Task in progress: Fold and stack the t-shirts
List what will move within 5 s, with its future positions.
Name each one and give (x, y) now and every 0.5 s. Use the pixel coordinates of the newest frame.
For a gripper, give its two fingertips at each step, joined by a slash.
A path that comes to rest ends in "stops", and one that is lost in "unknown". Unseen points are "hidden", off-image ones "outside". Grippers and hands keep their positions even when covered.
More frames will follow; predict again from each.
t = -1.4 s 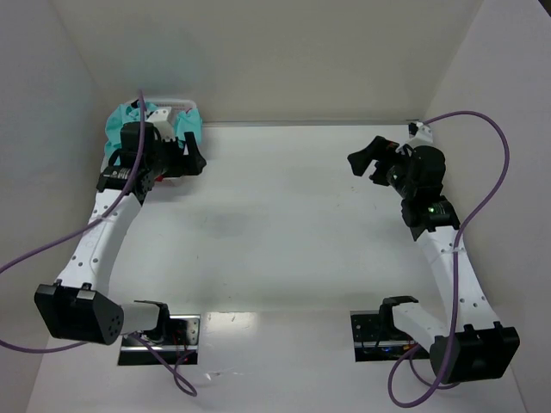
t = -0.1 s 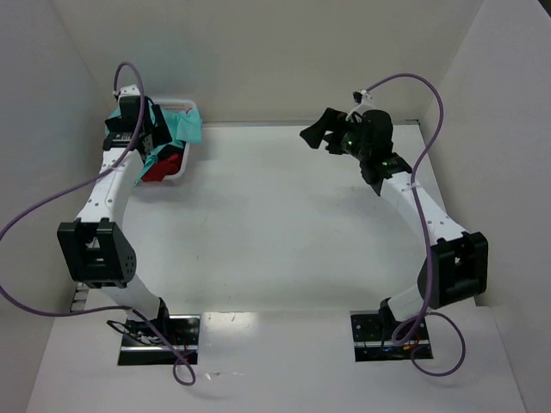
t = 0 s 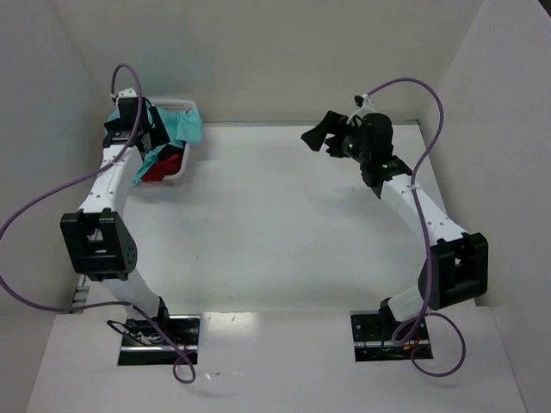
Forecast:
teal t-shirt: (153, 134) (156, 135) (158, 135) (161, 136) (212, 127) (228, 156) (235, 229) (238, 264) stops
robot's left gripper: (130, 148)/(158, 138) (134, 141)/(157, 128) (146, 135)/(151, 131) (145, 112)/(145, 112) (200, 76)/(200, 76) (219, 153)/(219, 153) (216, 131)/(216, 131) (199, 151)/(223, 154) (158, 191)/(191, 186) (164, 200)/(195, 196) (168, 201)/(199, 197)
robot's right gripper: (303, 135)/(324, 140) (319, 142)/(342, 145) (319, 153)/(343, 156) (327, 160)/(350, 164) (323, 161)/(345, 163) (334, 161)/(357, 160) (331, 161)/(354, 162) (319, 165)/(342, 165) (262, 193)/(285, 188) (238, 229)/(257, 218) (246, 221)/(253, 217)

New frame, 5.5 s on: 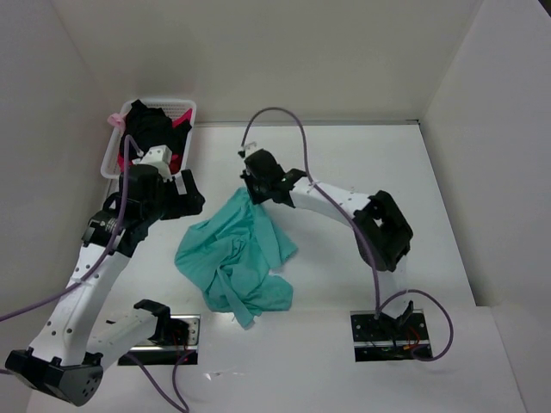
teal t-shirt: (237, 256) (290, 150) (313, 162) (300, 169) (309, 162) (313, 163) (315, 162) (317, 160) stops
robot's left gripper: (173, 202)/(203, 198) (206, 189)/(229, 190) (239, 174)/(256, 179) (271, 186)/(287, 199) (287, 178)/(297, 184) (275, 200)/(299, 210) (265, 225)/(291, 230) (276, 225)/(301, 229) (294, 226)/(315, 228) (294, 227)/(294, 227) (264, 193)/(264, 193)
robot's right gripper: (253, 195)/(253, 195) (306, 68)/(306, 68) (298, 83)/(298, 83) (299, 84)/(299, 84) (306, 85)/(306, 85) (313, 83)/(313, 83) (316, 81)/(316, 81) (316, 80)/(316, 80) (316, 78)/(316, 78) (315, 75)/(315, 75) (340, 62)/(340, 62)

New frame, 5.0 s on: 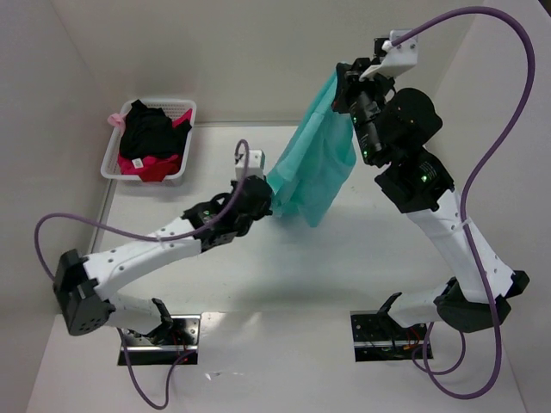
teal t-shirt: (318, 157) (283, 155) (293, 157) (318, 181) (298, 174) (293, 155) (297, 152) (301, 149) (303, 169) (304, 191) (319, 199)
robot's left gripper: (264, 193)/(264, 193) (167, 154)/(167, 154) (169, 164)/(169, 164) (219, 162)/(219, 162) (232, 117)/(232, 117) (170, 136)/(170, 136) (174, 131)/(174, 131) (187, 118)/(187, 118) (198, 127)/(198, 127) (209, 166)/(209, 166) (232, 204)/(232, 204)
robot's right gripper: (340, 62)/(340, 62) (391, 49)/(391, 49) (405, 52)/(405, 52) (383, 103)/(383, 103) (381, 109)/(381, 109) (405, 103)/(405, 103) (405, 94)/(405, 94) (427, 96)/(427, 96) (432, 106)/(432, 106) (394, 148)/(394, 148) (408, 158)/(408, 158)

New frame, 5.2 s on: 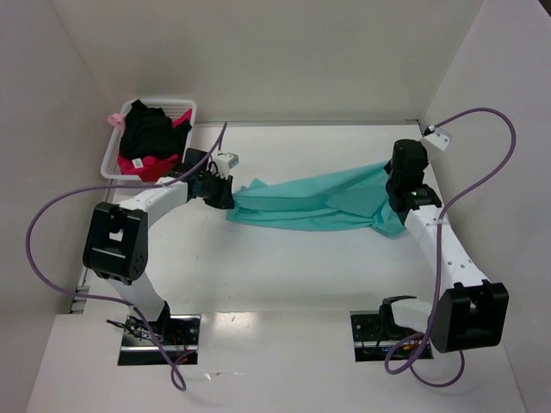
teal t-shirt: (327, 201) (329, 203) (329, 203) (329, 203) (329, 203) (329, 203) (323, 180) (316, 162) (310, 148) (301, 178) (299, 202)
robot's left gripper: (232, 206)/(234, 207) (228, 206)/(244, 214) (229, 214)/(244, 222) (225, 215)/(238, 222) (230, 220)/(239, 225) (231, 223)/(231, 223) (218, 170)/(218, 170) (178, 114)/(178, 114) (137, 95)/(137, 95) (148, 105)/(148, 105) (201, 150)/(201, 150)
robot's right gripper: (403, 159)/(403, 159) (401, 161)/(401, 161) (401, 161)/(401, 161) (401, 161)/(401, 161) (400, 161)/(400, 161) (400, 160)/(400, 160) (410, 129)/(410, 129) (433, 84)/(433, 84) (459, 100)/(459, 100) (432, 134)/(432, 134) (384, 175)/(384, 175)

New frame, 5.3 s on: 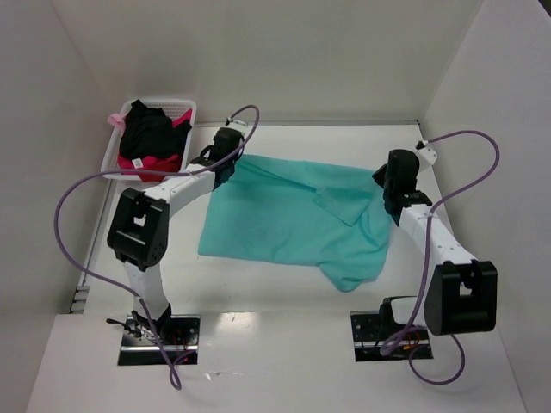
robot's right gripper: (384, 170)/(384, 170) (381, 169)/(381, 169) (375, 162)/(375, 162) (359, 160)/(378, 173) (354, 166)/(374, 179) (353, 174)/(370, 186) (354, 175)/(369, 187) (357, 179)/(369, 188) (361, 180)/(362, 182) (359, 172)/(368, 179) (357, 180)/(370, 189)

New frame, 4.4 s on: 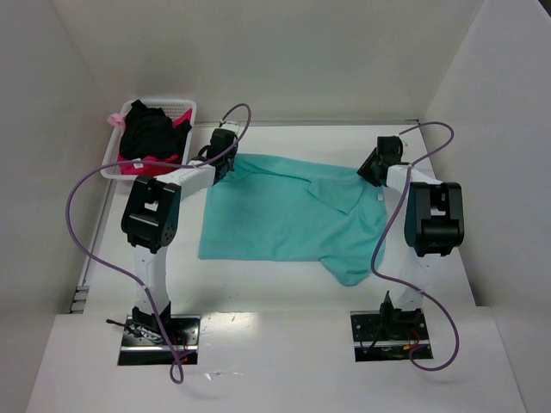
teal t-shirt: (297, 213) (297, 213) (297, 213) (297, 213) (297, 213) (297, 213) (304, 205) (307, 181) (305, 179) (302, 177) (301, 199)
robot's left gripper: (223, 161)/(223, 161) (222, 161)/(222, 161) (221, 161)/(221, 161) (221, 162)/(221, 162) (222, 162)/(222, 162) (222, 163)/(222, 163) (220, 160)/(220, 160) (197, 107)/(197, 107) (168, 92)/(168, 92) (140, 99)/(140, 99) (186, 114)/(186, 114)
robot's right gripper: (360, 173)/(367, 178) (357, 178)/(370, 187) (359, 179)/(367, 186) (357, 179)/(368, 187) (359, 177)/(368, 183) (361, 179)/(362, 180) (374, 151)/(374, 151) (401, 90)/(401, 90) (444, 71)/(444, 71) (454, 117)/(454, 117) (406, 148)/(406, 148)

